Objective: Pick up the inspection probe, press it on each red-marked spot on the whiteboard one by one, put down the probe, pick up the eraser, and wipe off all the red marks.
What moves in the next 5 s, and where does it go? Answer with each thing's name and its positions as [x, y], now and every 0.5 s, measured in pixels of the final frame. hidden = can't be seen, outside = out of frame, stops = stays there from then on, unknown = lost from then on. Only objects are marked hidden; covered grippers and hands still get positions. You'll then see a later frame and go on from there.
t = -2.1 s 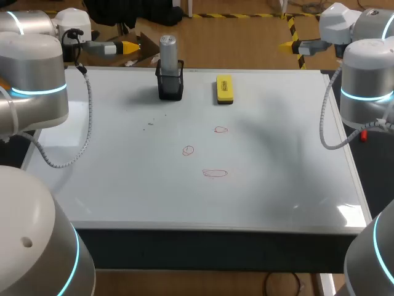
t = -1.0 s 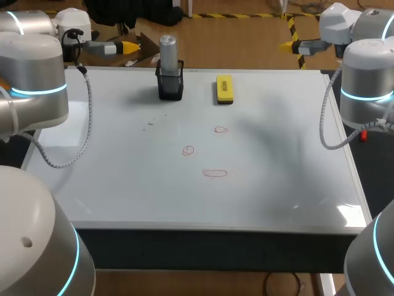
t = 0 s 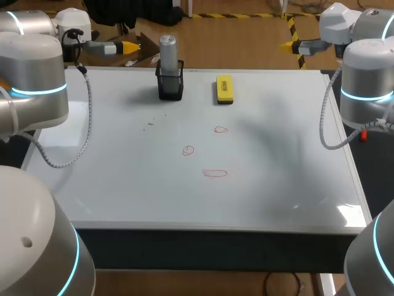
grey inspection probe: [169, 65] [169, 65] [169, 65] [169, 65] [169, 65] [169, 65] [169, 65] [169, 65] [168, 64] [169, 61] [169, 51]
robot's left gripper: [116, 39] [134, 50] [143, 60] [161, 56] [177, 55] [182, 53] [182, 53] [180, 53] [176, 53] [178, 50] [179, 41]

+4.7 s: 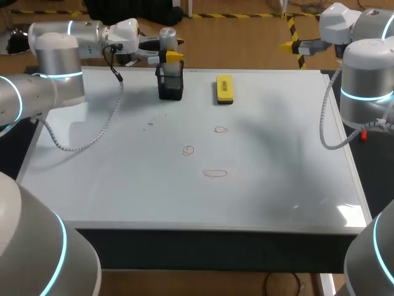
grey inspection probe: [170, 58] [168, 47] [161, 40] [142, 47] [126, 54] [115, 62] [106, 71] [103, 76] stops
black mesh pen holder: [170, 80] [170, 80] [170, 80] [162, 78] [161, 77] [164, 77] stops
robot's left gripper: [179, 47] [177, 35] [172, 26] [150, 34] [133, 42] [125, 49] [112, 60] [111, 64] stops
robot's right gripper: [298, 33] [298, 33] [298, 33] [298, 33] [298, 33] [298, 33] [298, 33] [298, 33] [285, 34] [252, 32] [230, 38]

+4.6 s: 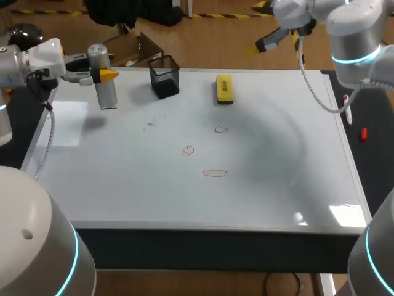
robot's right gripper: [248, 31] [228, 41] [232, 57] [233, 63] [227, 66] [224, 75] [226, 79] [225, 83] [225, 87] stops

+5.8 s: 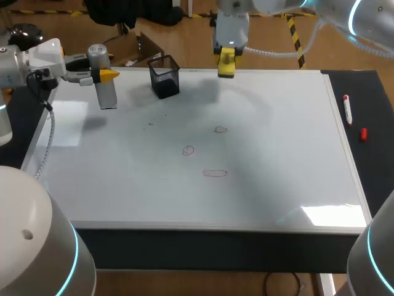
grey inspection probe: [103, 76] [103, 76] [103, 76] [103, 76] [103, 76] [103, 76] [123, 84] [148, 96] [170, 109] [183, 120] [187, 124]
yellow whiteboard eraser: [227, 62] [248, 50] [265, 55] [280, 62] stops
robot's left gripper: [111, 64] [111, 64] [111, 64] [111, 64] [111, 64] [111, 64] [131, 70] [162, 86] [180, 99] [194, 110] [197, 116]
robot's right gripper: [227, 62] [249, 49] [273, 53] [283, 62] stops

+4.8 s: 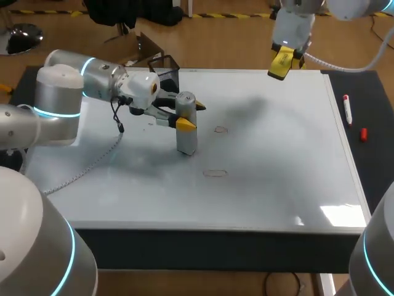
grey inspection probe: [187, 123] [187, 124] [187, 124] [178, 106] [148, 85] [116, 73] [104, 68] stops
yellow whiteboard eraser: [281, 62] [281, 62] [281, 62] [281, 62] [281, 62] [281, 62] [281, 62] [276, 66] [247, 83] [223, 101] [203, 120]
robot's left gripper: [197, 115] [198, 116] [198, 116] [190, 98] [156, 73] [121, 61] [111, 56] stops
robot's right gripper: [285, 62] [285, 62] [285, 62] [285, 62] [285, 62] [285, 62] [285, 62] [282, 62] [251, 79] [213, 101] [190, 124]

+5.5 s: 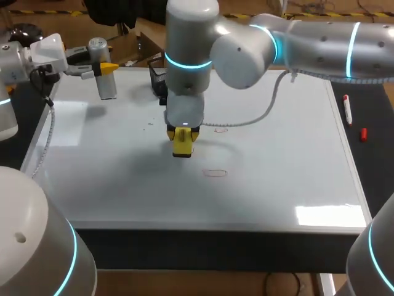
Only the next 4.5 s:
yellow whiteboard eraser: [182, 139] [178, 148] [180, 152] [191, 149] [199, 149] [202, 122] [220, 109] [245, 102] [271, 97] [298, 91]
robot's right gripper: [183, 138] [178, 146] [182, 150] [194, 149] [201, 147] [202, 122] [216, 108] [247, 103] [278, 98] [303, 92]

